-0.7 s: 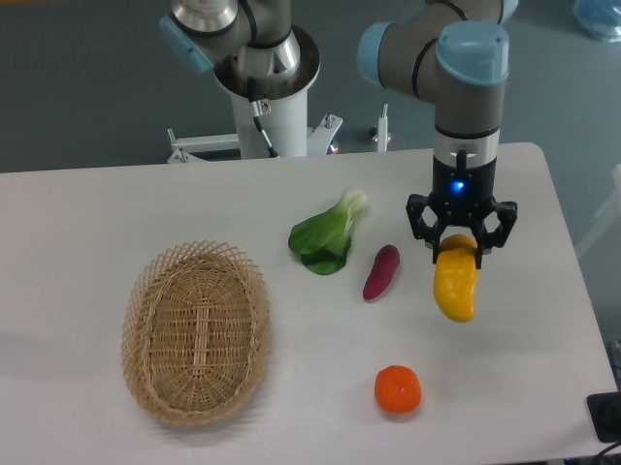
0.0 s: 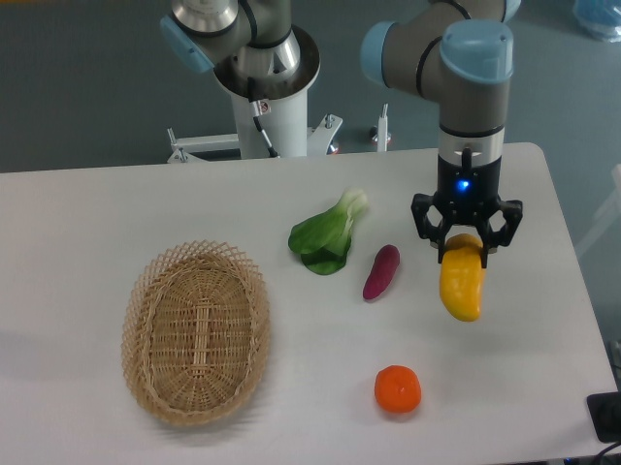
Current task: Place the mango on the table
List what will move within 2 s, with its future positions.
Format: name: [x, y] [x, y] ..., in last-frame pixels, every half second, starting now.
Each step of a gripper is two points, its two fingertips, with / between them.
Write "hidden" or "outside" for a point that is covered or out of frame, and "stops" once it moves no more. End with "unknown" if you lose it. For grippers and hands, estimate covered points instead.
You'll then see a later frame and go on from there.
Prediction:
yellow mango: [462, 277] [475, 296] [476, 324] [457, 338] [440, 337]
gripper: [482, 260]/[443, 256] [496, 283]/[457, 278] [502, 313]/[465, 309] [466, 330]/[433, 323] [460, 324]/[421, 315]

